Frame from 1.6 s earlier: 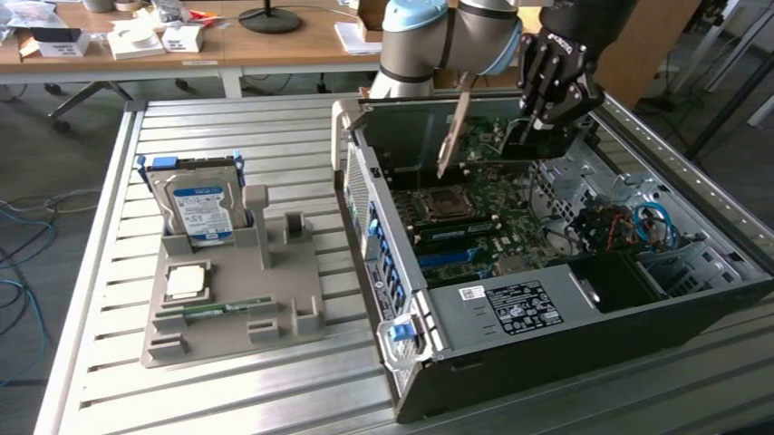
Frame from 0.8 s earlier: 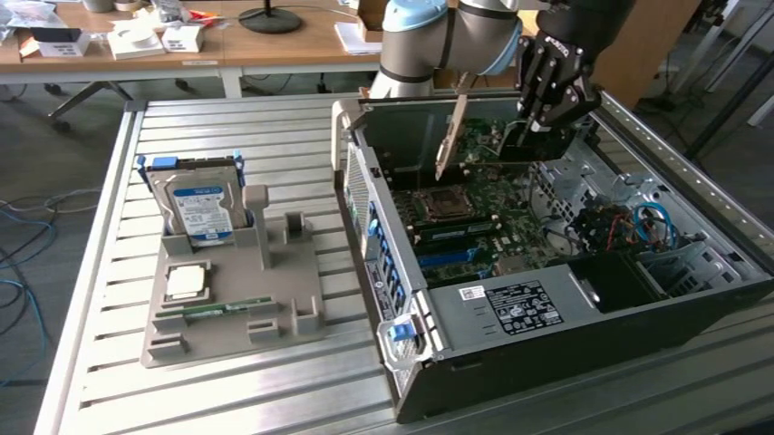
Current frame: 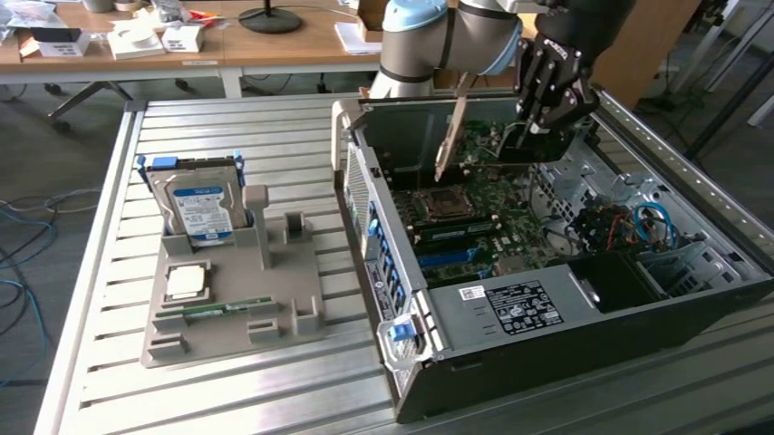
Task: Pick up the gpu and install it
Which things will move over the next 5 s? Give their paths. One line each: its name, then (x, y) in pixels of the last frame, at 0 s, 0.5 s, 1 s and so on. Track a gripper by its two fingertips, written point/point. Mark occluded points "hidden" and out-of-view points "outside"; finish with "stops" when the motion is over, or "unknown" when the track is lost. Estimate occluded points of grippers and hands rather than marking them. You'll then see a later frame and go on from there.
graphics card: (503, 141) (502, 144) (500, 147) (499, 150) (498, 153) (498, 155) (497, 157) (496, 159) stops
gripper: (521, 133)/(526, 142) (519, 136)/(525, 145) (518, 138)/(524, 147) (517, 141)/(523, 150) (516, 144)/(522, 153) (515, 147)/(520, 156) (515, 148)/(520, 157) (514, 149)/(519, 158) stops

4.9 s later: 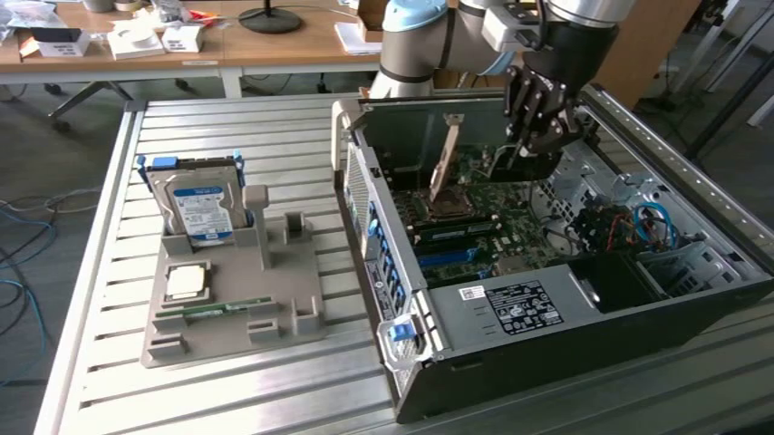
graphics card: (493, 163) (493, 164) (492, 165) (491, 167) (491, 169) (491, 171) (491, 172) (490, 174) stops
gripper: (511, 154)/(517, 163) (510, 155)/(516, 163) (509, 155)/(515, 164) (509, 157)/(515, 166) (509, 160)/(515, 169) (511, 163)/(517, 172) (512, 165)/(518, 174) (512, 167)/(518, 176) stops

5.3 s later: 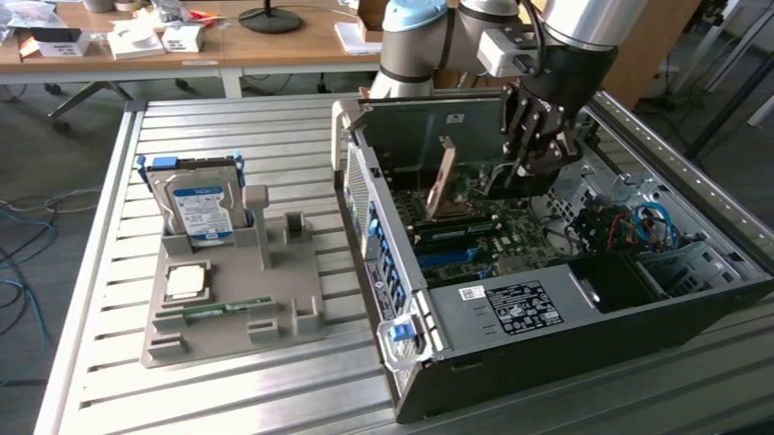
graphics card: (487, 180) (486, 182) (485, 182) (485, 183) (482, 185) (480, 189) (478, 194) (477, 196) stops
gripper: (508, 172)/(514, 181) (507, 173)/(513, 183) (506, 175)/(512, 184) (505, 175)/(511, 185) (503, 176)/(509, 186) (502, 180)/(507, 190) (500, 184)/(505, 193) stops

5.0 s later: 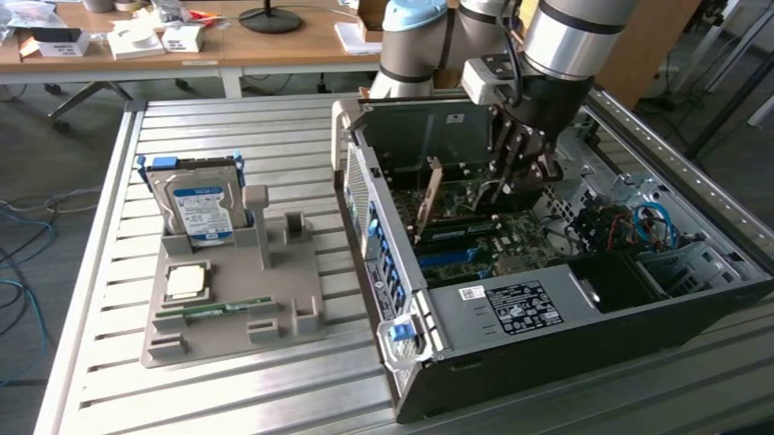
graphics card: (473, 198) (472, 201) (472, 204) (471, 206) (470, 208) (469, 210) (468, 212) (467, 214) (466, 216) stops
gripper: (495, 188)/(501, 198) (494, 191)/(499, 200) (492, 195)/(497, 204) (490, 198)/(496, 207) (490, 198)/(495, 207) (488, 199)/(493, 209) (486, 203)/(491, 213) (485, 204)/(490, 214) (483, 206)/(488, 216) stops

